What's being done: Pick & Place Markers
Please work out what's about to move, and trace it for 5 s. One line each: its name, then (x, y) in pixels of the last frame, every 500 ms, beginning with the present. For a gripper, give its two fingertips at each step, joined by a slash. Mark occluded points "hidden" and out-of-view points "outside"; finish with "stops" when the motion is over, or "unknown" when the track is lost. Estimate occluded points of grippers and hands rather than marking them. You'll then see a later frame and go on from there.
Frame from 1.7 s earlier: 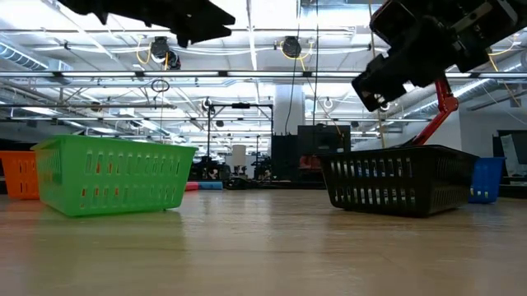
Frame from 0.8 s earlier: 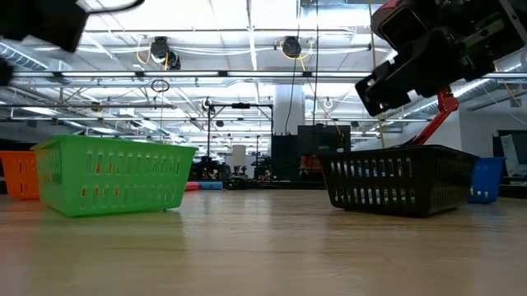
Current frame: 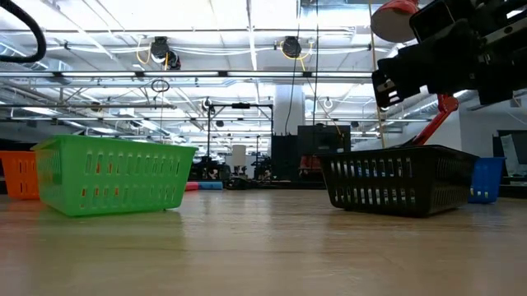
yellow-capped marker: hidden hidden hidden hidden hidden hidden hidden hidden (108, 109) (113, 153) (119, 197)
robot's left gripper: outside outside outside outside outside outside outside outside (40, 103)/(39, 100) (120, 130)/(121, 125) (16, 129)/(2, 105)
robot's right gripper: (395, 59)/(381, 67) (394, 54)/(380, 62) (393, 51)/(379, 59) (392, 48)/(379, 56) (392, 48)/(379, 56) (392, 48)/(379, 57) (392, 49)/(379, 56) (383, 53)/(372, 60) (381, 57)/(371, 64) (369, 65)/(362, 72) (367, 67)/(360, 73)

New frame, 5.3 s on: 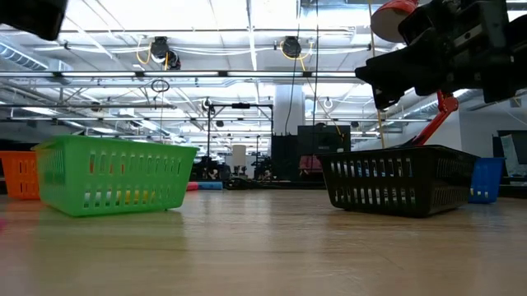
red-capped marker: hidden hidden hidden hidden hidden hidden hidden hidden hidden (117, 58) (114, 99)
robot's left gripper: outside outside outside outside outside outside outside outside outside (129, 44)/(125, 43) (120, 117)/(115, 117)

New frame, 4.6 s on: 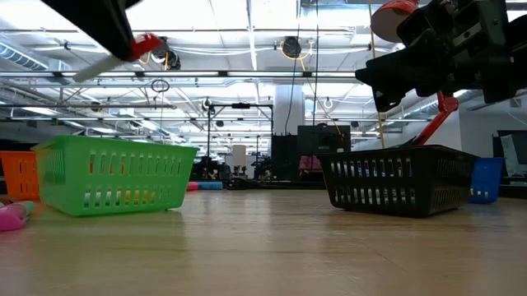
yellow-capped marker: (119, 197) (119, 197) (119, 197) (121, 197) (126, 198) (132, 198) stops
red-capped marker: (117, 58) (114, 109) (111, 161) (108, 192) (107, 194) stops
black-capped marker: hidden hidden hidden hidden hidden hidden hidden (4, 53) (99, 37) hidden hidden
robot's left gripper: (134, 61)/(131, 60) (123, 118)/(118, 119) (125, 120)/(122, 120) (105, 124)/(90, 119) outside outside outside outside (115, 86)/(110, 85) (112, 131)/(102, 130) outside
robot's right gripper: (365, 70)/(358, 76) (365, 70)/(358, 77) (365, 70)/(358, 77) (365, 70)/(358, 77) (365, 70)/(358, 76) (365, 72)/(358, 77) (366, 77)/(359, 83) (366, 76)/(359, 81) (366, 76)/(359, 82) (359, 80)/(353, 86) (359, 80)/(353, 86)

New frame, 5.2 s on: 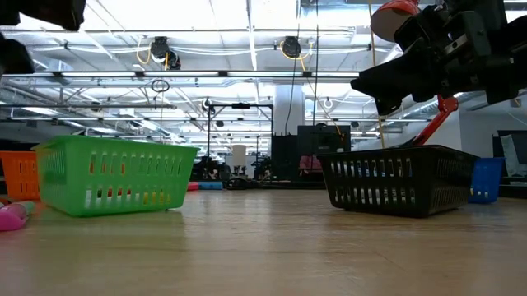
yellow-capped marker: (132, 198) (132, 198) (133, 198) (139, 198) (143, 197) stops
red-capped marker: (105, 196) (105, 196) (107, 196) (113, 195) (118, 195) (119, 195) (119, 195) (119, 195) (119, 195) hidden hidden
dark-capped marker: hidden hidden hidden (12, 213) (15, 213) (26, 170) (73, 110) (116, 149) (133, 196) stops
pink-capped marker: (14, 215) (14, 215) (17, 215) (55, 213) (75, 211) (65, 212) (59, 212) stops
green plastic basket: (115, 175) (115, 175) (117, 175) (121, 175) (122, 175) (123, 175) (123, 175) (123, 175) (123, 175) (124, 175) (127, 175)
robot's left gripper: outside (2, 135)/outside (15, 183)/outside (28, 216)/outside outside outside (86, 99)/(79, 97) (107, 129)/(102, 131) (124, 132)/(110, 135) (76, 103)/(57, 97) (38, 160)/(5, 155)

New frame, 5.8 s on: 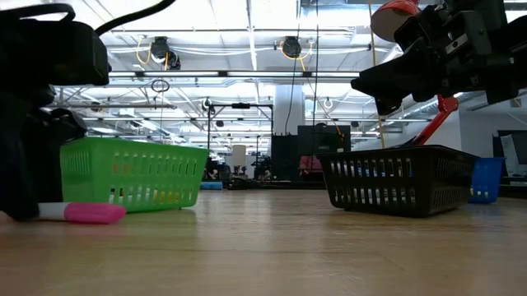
pink-capped marker: (61, 212) (34, 208) (12, 204) hidden hidden (161, 45) (158, 57) (147, 106) (161, 194) stops
robot's left gripper: (53, 211)/(29, 215) (41, 219)/(25, 222) outside outside outside (148, 71)/(146, 70) (155, 63)/(153, 62) (134, 113)/(132, 112) (141, 106)/(130, 101) (135, 38)/(109, 8) outside

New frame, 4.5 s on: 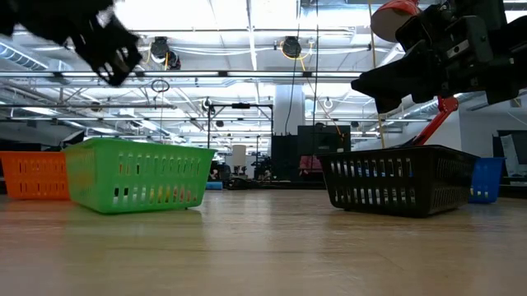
teal-capped marker: hidden hidden hidden hidden hidden hidden (44, 64) (90, 77) (147, 92) (142, 108) (142, 108)
robot's left gripper: (135, 38)/(109, 8) outside outside outside outside outside (14, 82)/(18, 80) (107, 64)/(108, 63) (145, 97)/(145, 95) (138, 117)/(135, 115) (142, 112)/(140, 111)

